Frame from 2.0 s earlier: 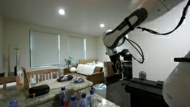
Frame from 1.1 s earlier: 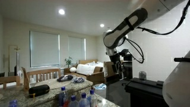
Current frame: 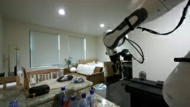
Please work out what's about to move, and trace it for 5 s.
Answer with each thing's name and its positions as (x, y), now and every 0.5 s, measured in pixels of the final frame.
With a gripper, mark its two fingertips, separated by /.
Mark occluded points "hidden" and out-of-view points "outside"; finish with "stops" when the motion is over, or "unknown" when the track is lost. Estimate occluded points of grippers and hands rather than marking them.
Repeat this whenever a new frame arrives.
gripper: (122, 72)/(119, 77) (122, 72)/(119, 77) (122, 72)/(119, 77) (111, 78)/(106, 84) (102, 82)/(93, 85) (104, 81)/(97, 87) (103, 81)/(97, 87) (100, 83)/(95, 89) (92, 88)/(86, 95) (94, 87)/(88, 93) (95, 91)/(88, 97)

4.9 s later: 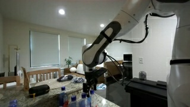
water bottle with blue cap: (92, 101) (92, 101) (93, 101) (92, 100) (93, 94) (93, 90) (90, 86) (88, 82) (88, 81) (88, 81) (87, 83)
gripper: (95, 90)/(88, 97) (95, 91)/(89, 97) (94, 93)/(91, 96) (93, 92)/(90, 95) (94, 84)/(91, 86) (94, 81)/(91, 83) (91, 79)/(88, 80) (90, 74)/(87, 75) (90, 74)/(87, 75) (89, 74)/(87, 75) (89, 76)/(86, 77)

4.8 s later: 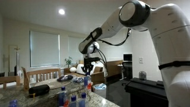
water bottle with blue cap: (88, 82) (87, 84) (86, 86) (87, 88) stops
gripper: (89, 75)/(87, 76) (88, 77)/(85, 78) (88, 80)/(85, 80) (88, 81)/(86, 82) (88, 82)/(86, 83) (89, 81)/(84, 83) (90, 77)/(83, 79) (92, 69)/(84, 70) (99, 75)/(90, 77) (97, 77)/(88, 80) (93, 82)/(84, 86)

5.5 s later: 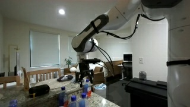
water bottle with blue cap: (84, 103) (84, 103) (84, 103) (84, 103) (84, 103) (85, 102) (87, 102) (88, 102) (88, 102) (89, 103) (92, 103)
gripper: (92, 84)/(82, 87) (91, 84)/(82, 88) (91, 88)/(81, 92) (89, 91)/(78, 95) (90, 92)/(79, 97) (89, 94)/(81, 98) (87, 95)/(84, 97) (86, 96)/(85, 97) (87, 95)/(80, 97) (90, 93)/(77, 95) (91, 95)/(79, 94)

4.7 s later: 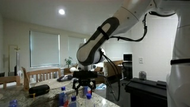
water bottle with blue cap: (89, 103) (94, 103) (94, 103) (94, 103) (94, 103) (94, 103) (94, 103) (93, 103) (92, 103) (92, 100) (93, 93)
gripper: (91, 95)/(78, 95) (92, 94)/(80, 93) (94, 94)/(82, 94) (97, 94)/(83, 95) (99, 98)/(85, 99) (99, 98)/(85, 100) (99, 98)/(86, 99) (97, 100)/(88, 101) (94, 99)/(89, 100) (94, 95)/(89, 96) (94, 81)/(90, 83)

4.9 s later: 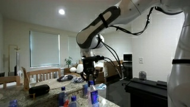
water bottle with blue cap: (93, 95) (94, 85) (93, 83) (94, 78) (91, 76) (86, 77) (82, 76) (80, 78) (78, 78) (80, 75) (88, 69)
gripper: (94, 85)/(90, 86) (95, 74)/(92, 75) (93, 74)/(90, 75) (91, 70)/(90, 71) (89, 67)/(89, 68) (82, 69)/(83, 70) (80, 68)/(81, 69) (77, 70)/(79, 70) (76, 71)/(79, 71) (77, 68)/(81, 68) (85, 63)/(88, 62)

